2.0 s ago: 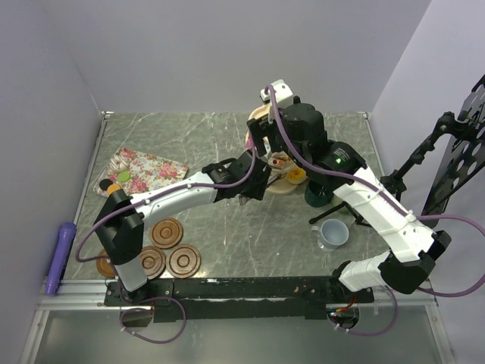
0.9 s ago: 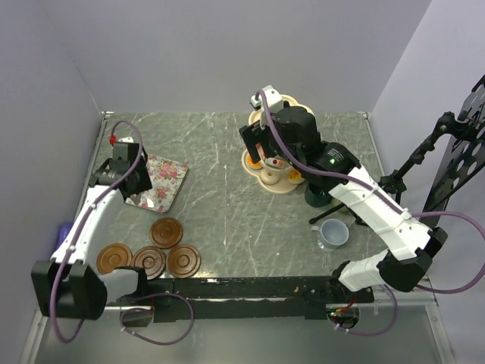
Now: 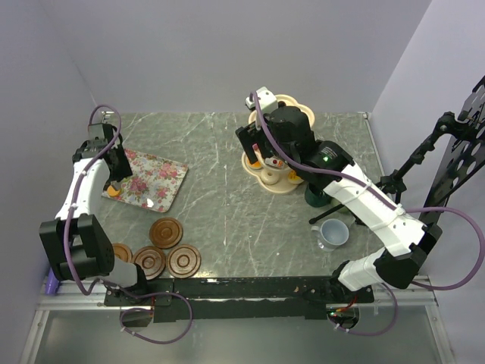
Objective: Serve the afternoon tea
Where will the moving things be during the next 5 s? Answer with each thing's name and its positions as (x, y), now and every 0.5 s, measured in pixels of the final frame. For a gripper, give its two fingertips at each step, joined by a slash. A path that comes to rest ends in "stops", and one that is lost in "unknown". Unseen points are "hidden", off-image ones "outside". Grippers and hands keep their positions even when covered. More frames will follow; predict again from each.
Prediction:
metal tongs: (117, 174) (117, 174) (117, 170) (162, 165) (214, 171) (239, 180) (248, 182) (257, 184) (252, 185) (234, 187) (175, 188)
cream iced donut: hidden hidden hidden (206, 142) (226, 152) (252, 165) (261, 171) (269, 177) stops
robot's left gripper: (110, 182)/(125, 177) (110, 181)/(125, 177) (111, 180)/(123, 177) (156, 163)/(167, 162) (211, 176)/(221, 179) (232, 184)/(242, 188) (244, 184)/(254, 188) (246, 181)/(259, 187) (243, 180)/(257, 186) (225, 186)/(240, 192) (158, 185)/(174, 183)

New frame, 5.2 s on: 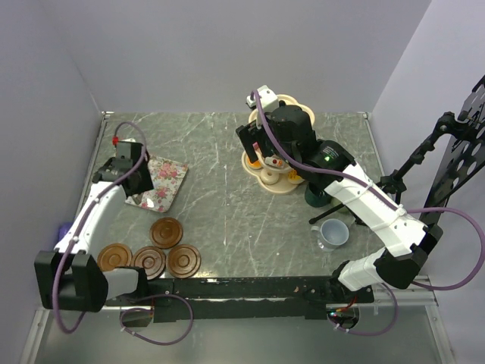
metal tongs: (139, 187) (120, 183) (118, 185) (119, 187) (120, 189) (119, 188) (120, 179) (148, 161) (219, 140) (238, 136) (224, 136)
green macaron: hidden hidden hidden hidden hidden hidden hidden (160, 142) (234, 116) hidden hidden
robot's left gripper: (131, 191)/(146, 187) (112, 185)/(126, 181) (114, 188)/(128, 183) (114, 192)/(127, 187) (115, 194)/(128, 189) (116, 193)/(126, 189) (114, 186)/(124, 182) (155, 155)/(165, 154) (221, 137)/(230, 139) (234, 144)/(245, 146) (232, 143)/(243, 145)
robot's right gripper: (245, 143)/(269, 127) (245, 143)/(269, 127) (244, 143)/(268, 127) (244, 143)/(268, 127) (244, 143)/(268, 127) (244, 143)/(268, 127) (247, 140)/(272, 124) (254, 125)/(282, 112) (265, 112)/(297, 103) (264, 114)/(295, 104) (262, 115)/(293, 105)

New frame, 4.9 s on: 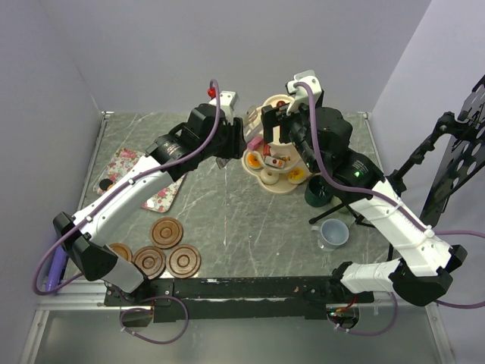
metal tongs: (242, 137) (181, 132) (116, 166) (111, 193) (110, 196) (110, 196) (110, 196) (110, 196) (110, 196) (126, 180) (188, 137)
orange macaron: (114, 190) hidden (114, 190) hidden hidden hidden hidden hidden hidden hidden (217, 102)
robot's left gripper: (232, 143)/(246, 146) (182, 141)/(193, 140) (109, 190)/(119, 184) (109, 200)/(120, 193) (106, 204)/(116, 197) (105, 203)/(117, 196) (105, 201)/(116, 193) (105, 203)/(116, 195) (107, 203)/(117, 196) (107, 194)/(116, 188) (170, 143)/(180, 140)

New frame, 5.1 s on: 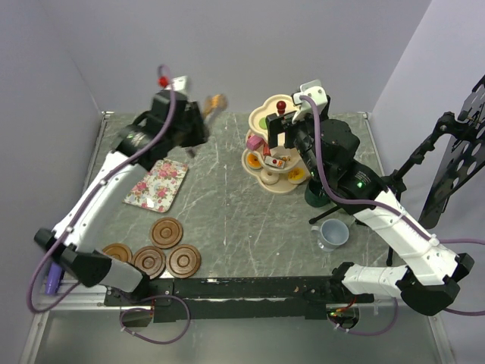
metal tongs: (204, 127) (245, 133) (251, 140) (252, 142) (251, 138) (202, 137) (140, 162) (112, 189) (106, 190) stops
orange macaron: (217, 102) (260, 109) hidden hidden hidden hidden hidden hidden hidden hidden hidden
robot's left gripper: (198, 134)/(208, 132) (241, 141)/(251, 141) (246, 148)/(256, 149) (246, 150)/(259, 151) (244, 147)/(260, 148) (195, 139)/(210, 137) (121, 186)/(134, 179) (107, 195)/(120, 187) (101, 196)/(113, 188) stops

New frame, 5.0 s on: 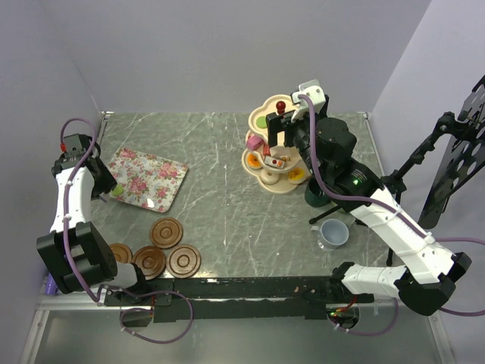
metal tongs: (105, 191) (105, 193) (106, 192) (111, 186) (158, 166) (212, 147) (243, 141) (248, 143) (238, 142) (154, 162) (124, 194)
black cookie: hidden hidden hidden hidden (168, 153) (226, 127) (259, 118) hidden hidden hidden hidden
robot's left gripper: (99, 197)/(111, 190) (101, 199)/(111, 192) (103, 196)/(112, 190) (107, 191)/(115, 185) (144, 157)/(152, 152) (214, 138)/(223, 136) (238, 146)/(247, 146) (244, 150)/(258, 150) (240, 148)/(253, 148) (142, 181)/(154, 175) (120, 202)/(134, 195)

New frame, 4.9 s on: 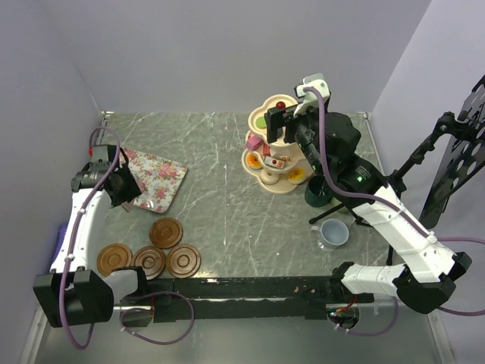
metal tongs: (127, 193) (117, 194) (116, 195) (118, 196) (119, 198) (130, 186) (150, 165) (232, 132) (248, 132) (254, 137) (259, 143)
green macaron: hidden hidden hidden hidden hidden hidden (156, 145) (248, 108) (263, 106) hidden hidden
robot's left gripper: (123, 202)/(137, 196) (113, 200)/(127, 193) (111, 202)/(126, 195) (118, 202)/(130, 195) (118, 202)/(129, 196) (118, 199)/(127, 194) (144, 173)/(153, 169) (234, 139)/(243, 138) (245, 139)/(254, 139) (249, 149)/(259, 149) (258, 152)/(268, 152)

